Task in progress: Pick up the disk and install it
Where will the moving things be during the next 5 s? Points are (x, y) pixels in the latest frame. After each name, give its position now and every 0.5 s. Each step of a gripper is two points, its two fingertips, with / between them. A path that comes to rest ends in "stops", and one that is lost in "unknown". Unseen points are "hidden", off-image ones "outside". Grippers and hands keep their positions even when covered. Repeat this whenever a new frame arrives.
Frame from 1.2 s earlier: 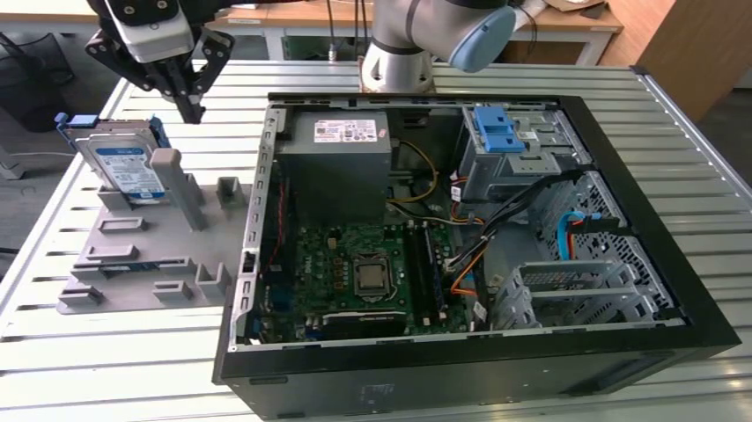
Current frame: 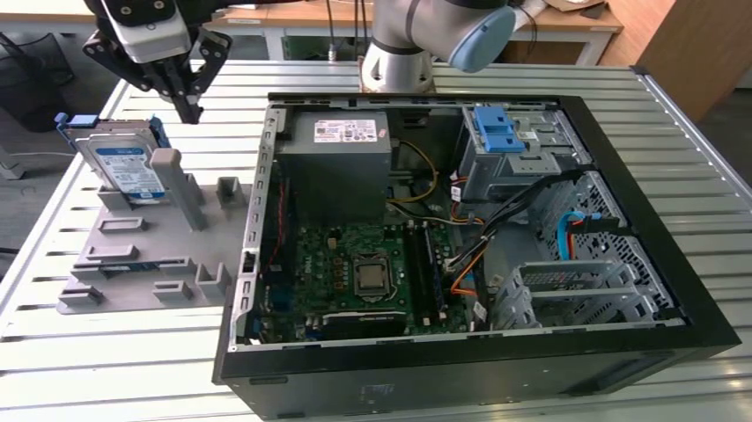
gripper: (196, 123)/(195, 123) (189, 120)/(188, 120) (181, 117)/(181, 117) (173, 115)/(172, 115) (172, 115)/(171, 115) (171, 115)/(171, 115) (170, 116)/(170, 116) (169, 117)/(169, 117) (168, 117)/(168, 117) (162, 116)/(161, 116) (149, 116)/(149, 116)

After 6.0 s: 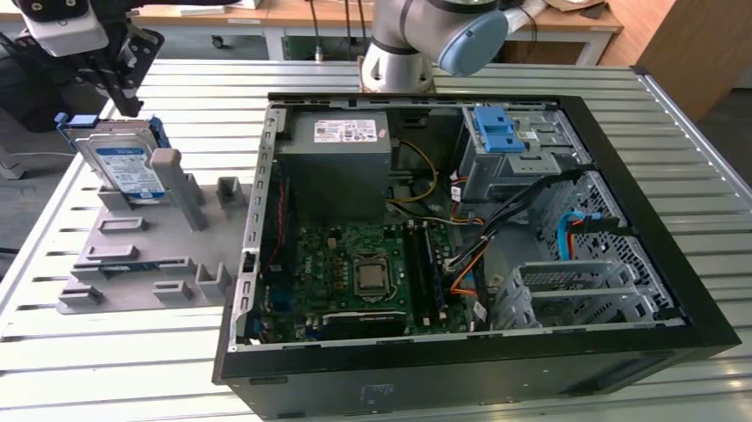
gripper: (136, 117)/(135, 117) (129, 117)/(128, 117) (114, 118)/(113, 118) (100, 118)/(100, 118) (91, 114)/(90, 114) (85, 114)/(84, 114) stops

